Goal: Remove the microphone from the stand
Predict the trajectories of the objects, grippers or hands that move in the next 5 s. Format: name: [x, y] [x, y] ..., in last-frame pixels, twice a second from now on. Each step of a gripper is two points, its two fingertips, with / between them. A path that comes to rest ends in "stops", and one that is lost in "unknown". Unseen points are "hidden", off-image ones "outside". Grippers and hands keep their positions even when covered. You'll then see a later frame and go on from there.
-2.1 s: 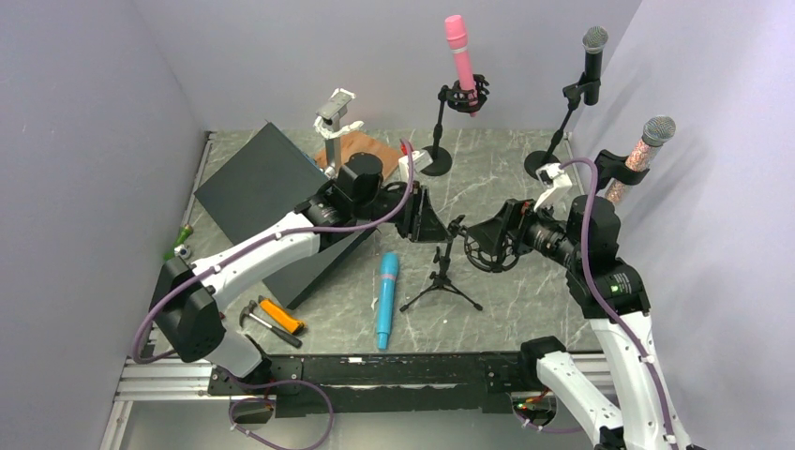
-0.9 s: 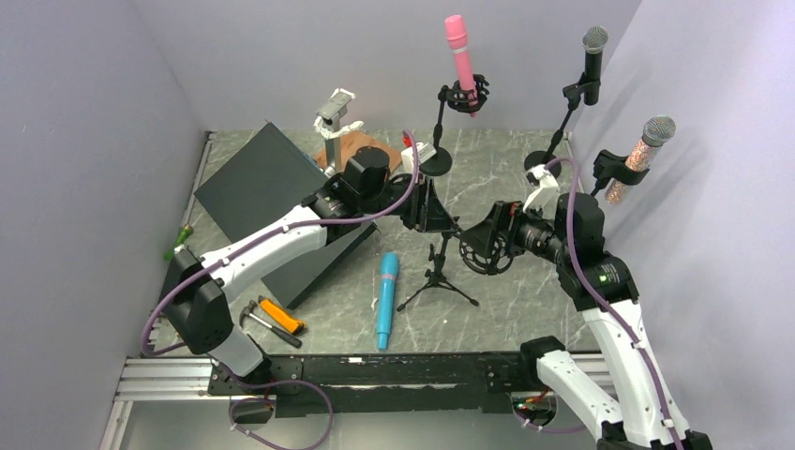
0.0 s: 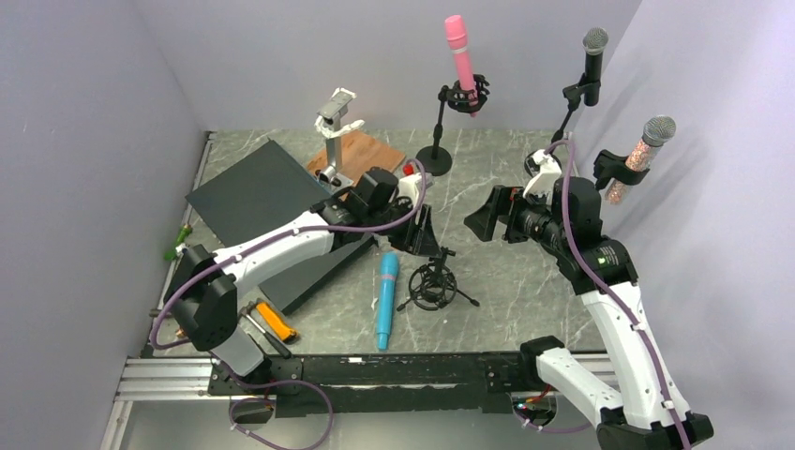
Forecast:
pink microphone: [462, 65] [462, 65] [462, 65] [462, 65] [463, 62] [468, 45] [490, 54] [485, 194] [484, 279] [488, 290] [489, 296]
robot's left gripper: [429, 248]/[441, 253] [408, 191]/[421, 196] [366, 179]/[381, 184] [358, 181]/[371, 185] [358, 179]/[372, 184] [358, 180]/[372, 185] [357, 179]/[373, 185] [366, 184]/[379, 189] stops
robot's right gripper: [466, 219]/[499, 217] [474, 197]/[510, 198] [460, 136]/[502, 135] [446, 69]/[487, 64] [459, 67]/[479, 64] [460, 36]/[473, 34] [490, 35]/[506, 34] [476, 206]/[489, 206] [480, 283]/[492, 284] [480, 290]/[499, 293] [471, 261]/[499, 265]

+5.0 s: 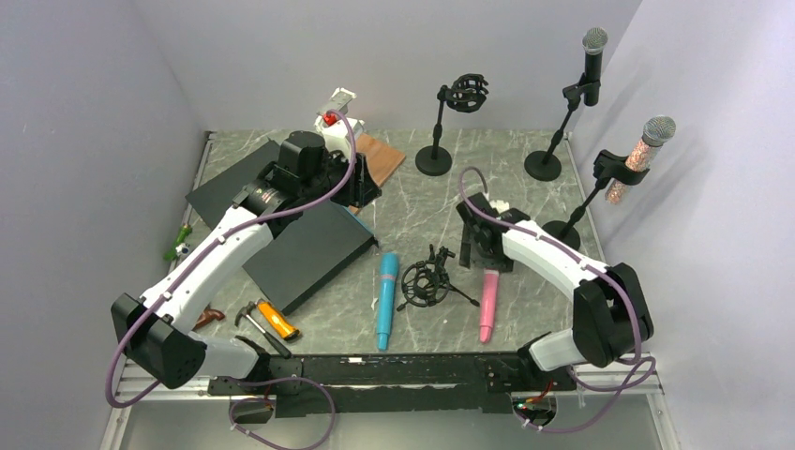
round-base stand with shock mount: [450, 124] [450, 124] [450, 124] [450, 124] [450, 124] [450, 124] [449, 127] [448, 132] [445, 139] [439, 143] [436, 144]
robot's left gripper: [367, 187]/[380, 191] [366, 181]/[380, 186] [364, 187]/[377, 193] [370, 193]/[381, 199] [369, 193]/[383, 200] [366, 191]/[391, 205] stops
robot's right gripper: [472, 265]/[500, 269] [453, 154]/[488, 156] [426, 86]/[466, 76] [431, 84]/[458, 72] [445, 82]/[466, 76] [450, 80]/[458, 78] [449, 87]/[456, 85] [450, 110]/[456, 106] [446, 120]/[455, 114] [432, 119]/[462, 103] [468, 87]/[513, 80]

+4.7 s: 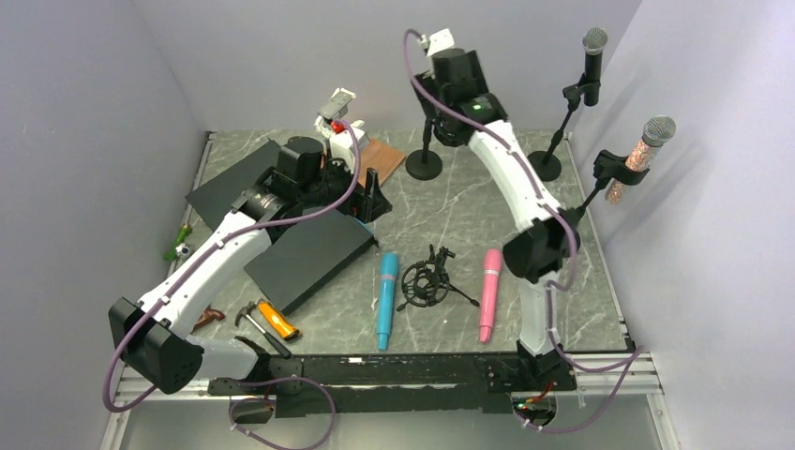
round-base stand with ring clip: [589, 204] [589, 204] [589, 204] [589, 204] [589, 204] [589, 204] [559, 204] [505, 206] [456, 209] [436, 209] [436, 209]
robot's left gripper: [365, 190]/[391, 206] [365, 191]/[391, 206] [371, 195]/[396, 211] [372, 196]/[397, 212] [372, 196]/[397, 212] [373, 197]/[398, 213] [372, 197]/[398, 212] [371, 196]/[397, 212] [368, 193]/[394, 210] [398, 187]/[425, 207] [418, 174]/[443, 194]
robot's right gripper: [438, 102]/[475, 87] [499, 137]/[547, 137] [584, 177]/[633, 201] [611, 171]/[652, 196] [628, 147]/[663, 171] [639, 142]/[660, 155] [627, 139]/[644, 147] [531, 132]/[549, 135] [462, 131]/[480, 131] [446, 135]/[463, 136] [449, 138]/[466, 139]

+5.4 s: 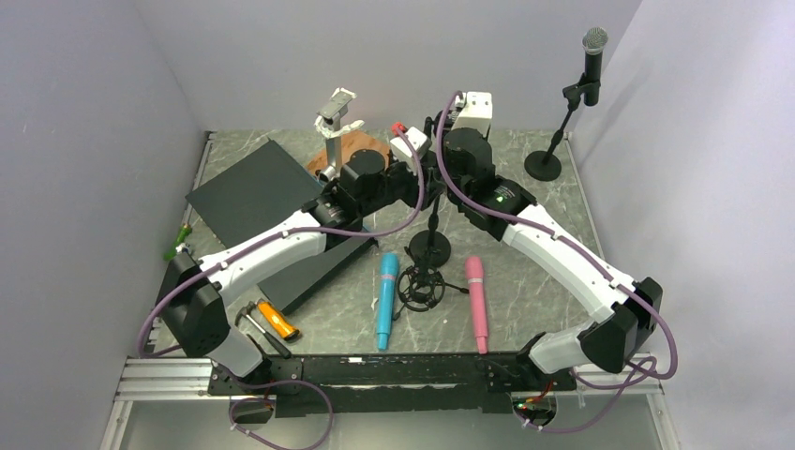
glittery microphone with silver head: hidden hidden [467, 112] [554, 121] hidden [537, 211] [517, 250] [505, 270] [512, 271] stops
robot's left gripper: [429, 170]/[444, 182] [427, 174]/[438, 182] [427, 175]/[441, 185] [417, 180]/[443, 200] [419, 180]/[446, 205] [379, 158]/[410, 189] [365, 169]/[398, 197] [374, 175]/[406, 208] [404, 161]/[435, 193] [439, 140]/[462, 155] [437, 150]/[457, 161]
robot's right gripper: [448, 138]/[466, 139] [450, 129]/[468, 131] [464, 89]/[483, 91] [570, 83]/[592, 91] [560, 150]/[579, 156] [525, 202]/[542, 204] [505, 256]/[519, 257] [497, 260]/[513, 261] [488, 254]/[522, 258] [496, 225]/[532, 233] [502, 222]/[538, 231]

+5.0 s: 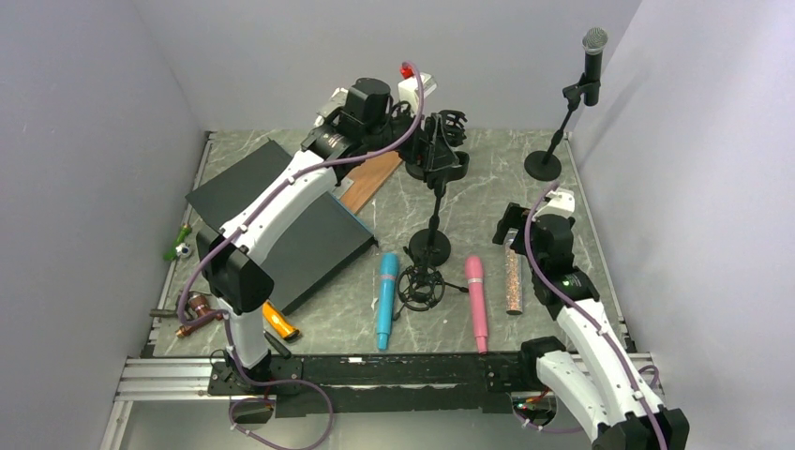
robot's left gripper: [437, 149]/[458, 161] [446, 159]/[451, 162] [441, 183]/[444, 186] [428, 142]/[445, 150] [375, 148]/[396, 159] [364, 166]/[393, 187] [373, 172]/[401, 194] [378, 175]/[406, 200] [380, 177]/[408, 206] stops
robot's right gripper: [501, 222]/[538, 231] [506, 220]/[543, 229] [506, 220]/[543, 229] [504, 221]/[541, 231] [501, 224]/[537, 233] [505, 179]/[541, 193] [515, 98]/[550, 115] [524, 77]/[550, 87] [562, 57]/[594, 67] [575, 36]/[611, 46] [573, 35]/[610, 41]

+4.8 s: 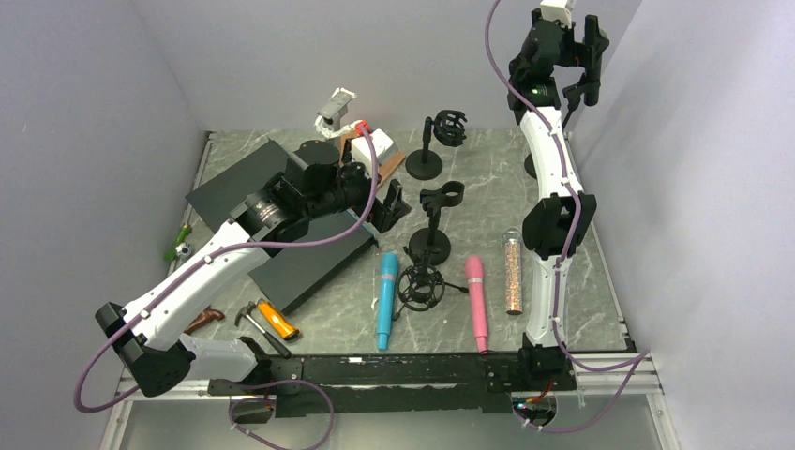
black microphone with grey head: [594, 66] [588, 64] [583, 63] [581, 63] [573, 63] [542, 66] [519, 77] [519, 89] [514, 93] [509, 93] hidden
tall round-base stand with clip: [560, 129] [558, 129] [556, 128] [554, 128] [538, 136] [513, 141] [498, 151] [494, 157] stops
robot's left gripper: [381, 178]/[409, 207] [382, 179]/[410, 207] [382, 179]/[410, 207] [382, 179]/[410, 207] [382, 179]/[410, 208] [382, 179]/[410, 208] [382, 179]/[410, 208] [383, 182]/[410, 210] [386, 183]/[413, 211] [398, 179]/[423, 206] [414, 168]/[438, 193]
robot's right gripper: [572, 35]/[609, 41] [583, 37]/[601, 40] [576, 39]/[594, 41] [564, 41]/[582, 43] [576, 26]/[594, 29] [523, 41]/[542, 39] [514, 53]/[535, 51] [501, 78]/[501, 78] [513, 65]/[513, 65] [500, 78]/[550, 75] [502, 83]/[545, 73]

